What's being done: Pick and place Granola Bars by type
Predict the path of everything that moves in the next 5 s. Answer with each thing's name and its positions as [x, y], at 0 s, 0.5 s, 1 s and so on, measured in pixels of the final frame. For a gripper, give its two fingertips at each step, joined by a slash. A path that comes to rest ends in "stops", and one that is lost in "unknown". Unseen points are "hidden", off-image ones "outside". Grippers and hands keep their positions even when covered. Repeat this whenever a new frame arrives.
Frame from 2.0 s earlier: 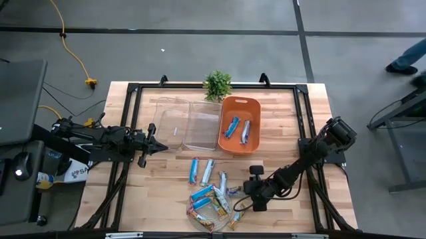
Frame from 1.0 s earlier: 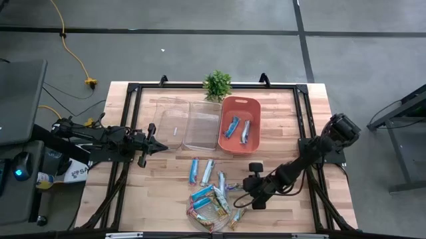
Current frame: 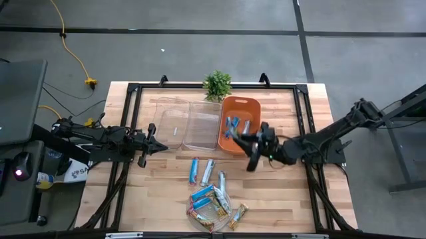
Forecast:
purple and silver granola bar: [231, 128] [237, 110] [239, 112] [238, 114] [237, 115] [237, 114] [239, 119] [237, 128] [236, 138] stops
robot's right gripper: [232, 139]/[234, 135] [233, 116]/[235, 116] [237, 120]/[239, 121] [235, 122]/[237, 122] [234, 121]/[237, 122] [232, 123]/[235, 122] [239, 123]/[242, 122] [246, 117]/[250, 115] [242, 124]/[246, 121] [230, 143]/[230, 138] [244, 184]/[241, 177]

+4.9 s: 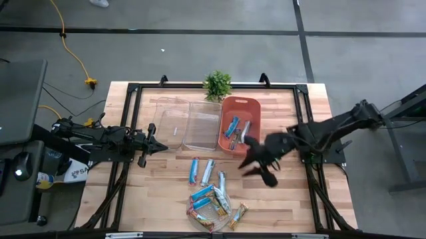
gold granola bar: [238, 216] [238, 216] [238, 216] [238, 216] [237, 216] [237, 216] [236, 216] [235, 215] [230, 211] [219, 184] [208, 142]
robot's right gripper: [241, 177]/[239, 171] [249, 207]/[245, 200] [253, 218]/[248, 213] [246, 217]/[239, 211] [246, 217]/[239, 211] [245, 214]/[239, 208] [245, 212]/[241, 207] [247, 211]/[244, 208] [246, 216]/[243, 212] [223, 197]/[220, 192] [206, 135]/[206, 132]

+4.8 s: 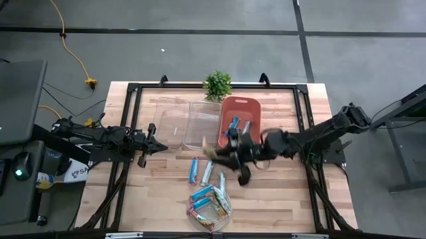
gold granola bar: [209, 151] [207, 130] [204, 110] [207, 113] [208, 117] [208, 122] [207, 127] [207, 129] stops
robot's right gripper: [210, 160]/[209, 155] [202, 115]/[203, 114] [201, 114]/[202, 114] [204, 117]/[206, 118] [208, 124]/[210, 124] [206, 124]/[209, 123] [202, 121]/[207, 120] [201, 144]/[198, 139] [216, 195]/[211, 189] [204, 193]/[204, 183] [207, 195]/[210, 189]

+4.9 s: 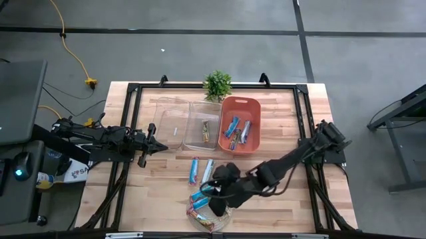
silver granola bar: [222, 200] hidden hidden [222, 200] [222, 200] [222, 200] [222, 200] [222, 200] [218, 197] [209, 182] [198, 164]
robot's right gripper: [205, 193]/[209, 186] [214, 197]/[218, 192] [217, 199]/[221, 193] [217, 198]/[222, 193] [215, 195]/[220, 190] [216, 195]/[220, 190] [215, 196]/[219, 191] [217, 196]/[219, 194] [215, 196]/[216, 194] [208, 192]/[208, 189] [193, 176]/[193, 174]

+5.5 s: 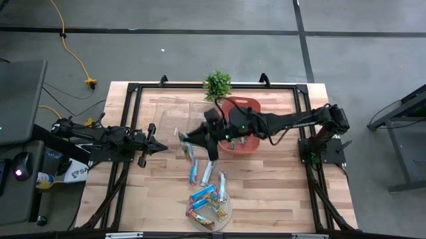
silver granola bar: [188, 146] [196, 135] [203, 124] [206, 122] [207, 121] [206, 120] stops
robot's right gripper: [184, 140]/[185, 137] [200, 106]/[202, 105] [202, 110]/[204, 109] [204, 113]/[206, 112] [207, 118]/[209, 117] [206, 120]/[210, 119] [191, 133]/[192, 129] [216, 174]/[212, 169] [212, 163]/[212, 157] [210, 176]/[214, 172] [222, 181]/[226, 180]

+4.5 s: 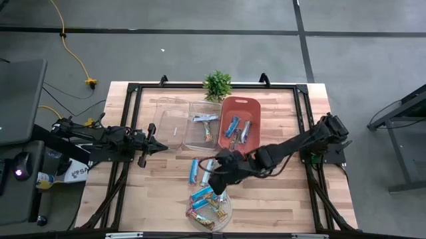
robot's right gripper: [210, 176]/[214, 172] [222, 181]/[226, 180] [223, 187]/[229, 185] [215, 182]/[227, 180] [215, 180]/[227, 179] [215, 185]/[227, 184] [219, 184]/[226, 184] [220, 184]/[226, 183] [219, 184]/[224, 183] stops

